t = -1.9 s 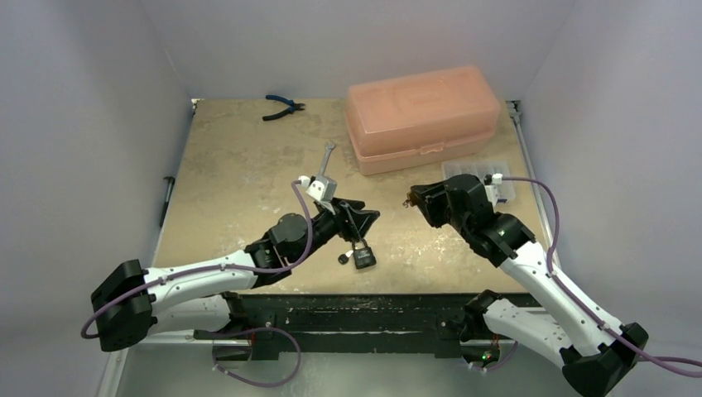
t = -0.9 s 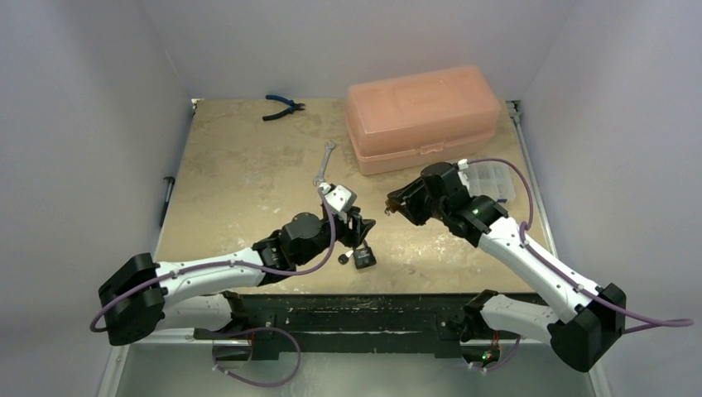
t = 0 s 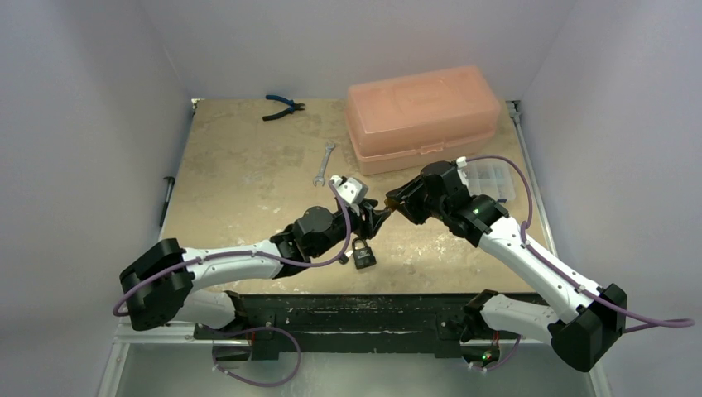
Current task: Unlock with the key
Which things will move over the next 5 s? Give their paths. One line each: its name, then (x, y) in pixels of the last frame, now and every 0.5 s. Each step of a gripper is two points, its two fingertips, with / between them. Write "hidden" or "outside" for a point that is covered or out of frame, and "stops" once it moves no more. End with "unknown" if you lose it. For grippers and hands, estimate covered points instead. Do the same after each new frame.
robot's left gripper: (379, 203)/(390, 211) (383, 201)/(392, 208) (384, 202)/(392, 208) (386, 205)/(389, 207) (387, 203)/(389, 205) (387, 202)/(389, 204) (387, 204)/(389, 206) (386, 206)/(389, 209) (387, 209)/(389, 212) (388, 213)/(389, 216) (370, 189)/(390, 219)

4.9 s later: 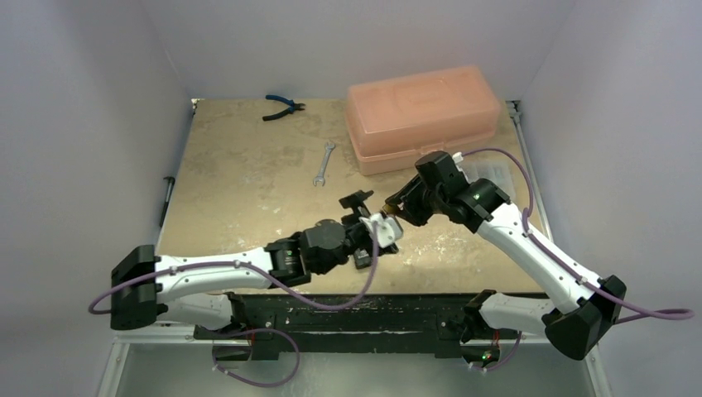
robot's left gripper: (373, 192)/(393, 223) (364, 197)/(374, 209) (378, 208)/(383, 217) (383, 208)/(386, 213) (385, 211)/(388, 214) (387, 212)/(387, 212) (393, 213)/(393, 213) (392, 212)/(392, 212) (377, 198)/(395, 224) (370, 200)/(385, 218) (384, 202)/(394, 214)

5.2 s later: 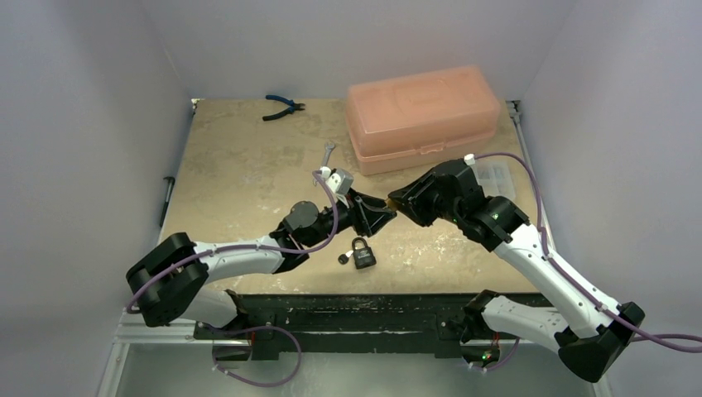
brass padlock: (393, 204) (394, 204) (393, 204) (393, 205) (392, 208) (394, 214) (395, 214) (393, 215) (389, 217) (382, 217) (358, 216)
small silver key: (386, 211) (387, 211) (386, 212) (385, 214) (383, 217) (384, 223) (385, 224) (383, 225) (379, 227) (373, 227) (351, 226)
robot's left gripper: (387, 202)/(395, 211) (392, 200)/(393, 200) (392, 199)/(393, 199) (389, 202)/(390, 202) (389, 205)/(389, 206) (391, 210)/(391, 211) (392, 211)/(392, 212) (391, 213)/(391, 214) (385, 213)/(385, 215) (353, 203)/(361, 210) (291, 192)/(315, 210)
robot's right gripper: (392, 195)/(399, 206) (392, 197)/(399, 207) (392, 195)/(400, 208) (397, 195)/(405, 208) (398, 197)/(405, 207) (398, 186)/(407, 198) (395, 192)/(399, 196) (388, 193)/(389, 193) (382, 194)/(383, 194) (376, 196)/(377, 196) (354, 203)/(355, 203)

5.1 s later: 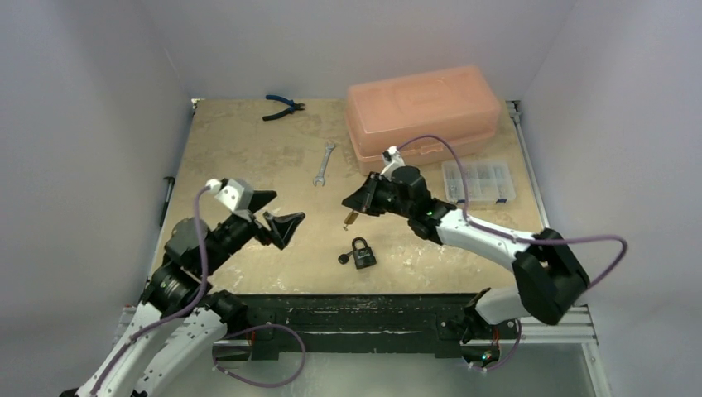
brass padlock: (352, 216) (316, 216) (300, 215) stops
small silver key: (346, 226) (313, 227) (297, 225) (292, 222) stops
black padlock: (363, 254) (363, 254) (363, 254) (363, 254) (363, 254) (363, 254) (363, 254) (363, 254) (363, 254) (362, 252) (350, 235)
robot's left gripper: (278, 193)/(304, 212) (254, 204)/(283, 224) stops
robot's right gripper: (344, 202)/(345, 202) (304, 199)/(305, 200) (294, 203)/(295, 203) (285, 200)/(290, 200) (279, 198)/(301, 201) (295, 201)/(321, 204) (307, 213)/(336, 213) (345, 249)/(376, 248) (356, 261)/(378, 261) (356, 259)/(376, 257) (341, 240)/(362, 240)

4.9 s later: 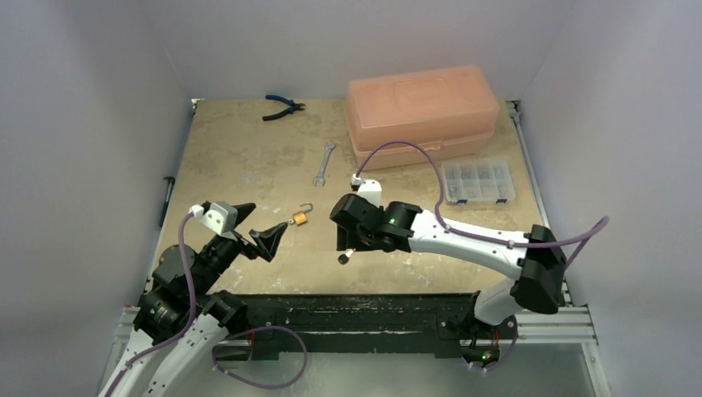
black padlock: (353, 238) (341, 228) (339, 219) (337, 216) (340, 219) (347, 221) (350, 215) (350, 217) (379, 217) (390, 220) (395, 215)
robot's left gripper: (256, 204)/(286, 222) (268, 200)/(292, 203) (302, 204)/(320, 203) (326, 209)/(335, 207) (337, 206)/(337, 206) (344, 211)/(345, 211) (347, 205)/(347, 205) (349, 200)/(349, 205) (323, 186)/(340, 191) (281, 197)/(308, 202) (265, 206)/(293, 211)
robot's right gripper: (341, 241)/(363, 241) (336, 237)/(357, 239) (334, 228)/(355, 229) (332, 225)/(353, 219) (326, 228)/(355, 215) (349, 210)/(369, 199) (348, 223)/(356, 213) (351, 219)/(354, 216) (377, 216)/(383, 218) (390, 216)/(397, 218) (395, 211)/(402, 213)

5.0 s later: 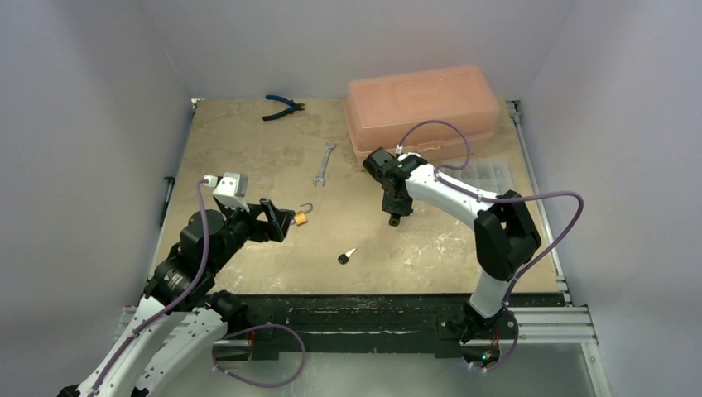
robot's left gripper: (265, 206)/(293, 211) (263, 206)/(292, 212) (263, 206)/(291, 212) (263, 206)/(291, 212) (275, 207)/(301, 215) (309, 223)/(331, 235) (329, 246)/(345, 258) (337, 251)/(349, 261) (342, 253)/(350, 260) (346, 255)/(350, 259) (358, 263)/(362, 266)
robot's right gripper: (396, 211)/(402, 212) (396, 207)/(402, 208) (392, 207)/(403, 209) (386, 206)/(405, 210) (384, 187)/(412, 192) (392, 202)/(423, 206) (391, 200)/(422, 202) (392, 205)/(422, 207) stops

